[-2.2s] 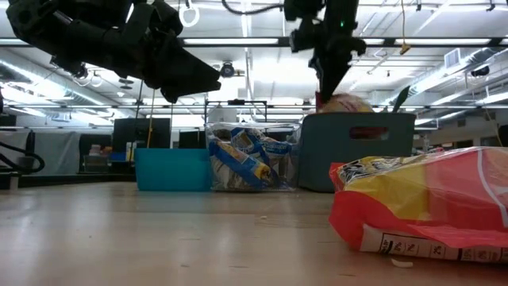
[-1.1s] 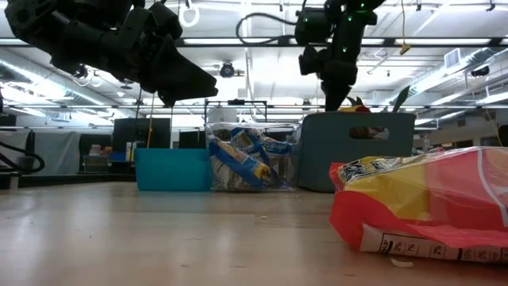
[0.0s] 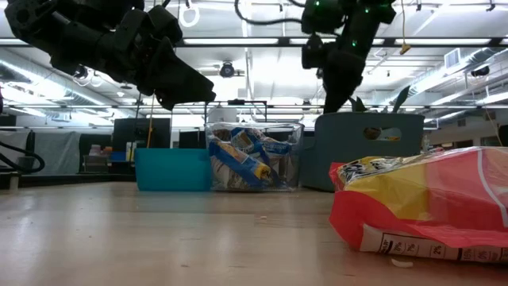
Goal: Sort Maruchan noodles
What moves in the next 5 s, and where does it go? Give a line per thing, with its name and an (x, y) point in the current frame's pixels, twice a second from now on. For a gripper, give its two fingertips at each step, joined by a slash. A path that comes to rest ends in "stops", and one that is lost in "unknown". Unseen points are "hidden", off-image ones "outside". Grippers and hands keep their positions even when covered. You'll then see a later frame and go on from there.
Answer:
red and yellow Maruchan ramen packet: (433, 205) (433, 205) (433, 205) (433, 205) (433, 205) (433, 205) (433, 205) (437, 206) (441, 206) stops
robot's left gripper: (216, 97)/(213, 88) (216, 96)/(213, 87) (229, 53)/(222, 38) (305, 94)/(307, 84) (290, 140)/(292, 127) (311, 145)/(308, 143) (333, 156)/(330, 159) (332, 180)/(327, 187) (345, 169)/(340, 174) (349, 163)/(348, 165) (356, 161)/(349, 169)
robot's right gripper: (326, 118)/(326, 119) (354, 89)/(353, 91) (364, 67)/(361, 70) (429, 89)/(424, 92) (425, 76)/(420, 77) (424, 103)/(419, 101) (421, 111)/(416, 109) (416, 104)/(411, 102) (415, 101)/(410, 100) (412, 98)/(408, 97) (405, 94)/(402, 95)

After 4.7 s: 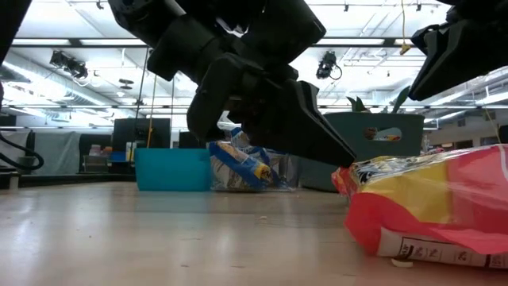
red and yellow Maruchan ramen packet: (443, 207) (440, 207) (446, 207) (442, 198) (384, 165) (249, 113) (220, 86) (205, 98) (196, 98) (172, 116) (183, 149)
robot's left gripper: (352, 160)/(350, 163) (350, 176)/(342, 183) (355, 176)/(347, 181) (354, 178)/(353, 178) (314, 112)/(314, 112) (251, 48)/(251, 48) (221, 44)/(221, 44) (200, 78)/(200, 78) (189, 70)/(189, 70) (179, 81)/(179, 81) (181, 123)/(181, 123)
robot's right gripper: (414, 99)/(410, 98) (400, 95)/(398, 95) (385, 92)/(384, 92) (382, 92)/(382, 92) (397, 96)/(397, 96) (403, 97)/(403, 97) (407, 112)/(406, 112) (402, 107)/(401, 107) (398, 104)/(398, 104) (393, 101)/(393, 101) (392, 98)/(392, 98)

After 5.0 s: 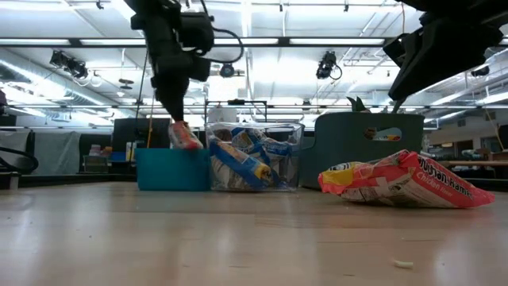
red and yellow Maruchan ramen packet: (183, 149) (180, 154) (177, 160) hidden hidden hidden hidden hidden hidden hidden hidden
red and yellow Maruchan ramen packet: (405, 182) (405, 182) (405, 182) (405, 182) (405, 182) (405, 182) (405, 182) (394, 171) (342, 116) (289, 62) (221, 89)
clear bin of blue snack packs: (254, 157) (259, 157) (265, 157) stops
teal plastic bin: (174, 169) (179, 169) (183, 169) stops
robot's left gripper: (181, 123)/(181, 123) (170, 119)/(168, 121) (162, 133)/(158, 132) (169, 138)/(167, 143) (222, 112)/(219, 108) (269, 121)/(266, 116) (326, 158)/(340, 153) (323, 183)/(336, 186) (333, 162)/(333, 163) (271, 40)/(271, 40) (216, 63)/(216, 63)
robot's right gripper: (392, 98)/(392, 98) (392, 99)/(391, 99) (386, 92)/(386, 92) (382, 89)/(381, 90) (385, 92)/(384, 92) (400, 121)/(400, 121) (392, 111)/(391, 111) (395, 102)/(394, 102) (390, 99)/(389, 100) (398, 95)/(398, 95) (398, 88)/(397, 88)

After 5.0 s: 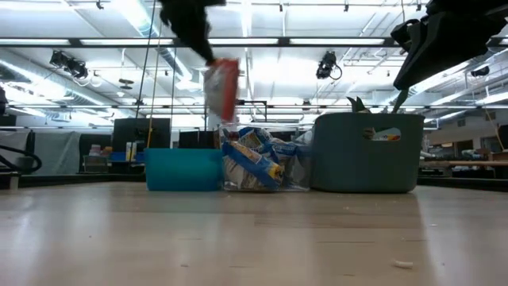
red and yellow Maruchan ramen packet: (221, 89) (196, 119) (195, 139) (201, 141) (198, 147) (198, 145) (192, 156) (189, 160) stops
robot's left gripper: (216, 63)/(216, 63) (191, 93)/(191, 93) (196, 116)/(196, 116) (195, 119)/(196, 119) (185, 138)/(185, 139) (169, 132)/(166, 135) (197, 153)/(197, 158) (216, 106)/(214, 105) (192, 97)/(191, 93) (167, 91)/(165, 88) (147, 88)/(144, 83)
robot's right gripper: (398, 88)/(397, 88) (398, 87)/(397, 87) (393, 82)/(393, 82) (385, 80)/(385, 80) (391, 80)/(390, 80) (398, 81)/(397, 81) (394, 82)/(393, 82) (402, 63)/(401, 64) (413, 62)/(413, 62) (412, 67)/(412, 68) (410, 61)/(410, 61)

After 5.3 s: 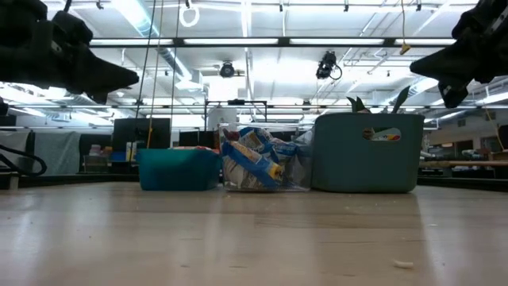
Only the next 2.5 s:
robot's right gripper: (410, 68)/(409, 69) (419, 61)/(417, 63) stops

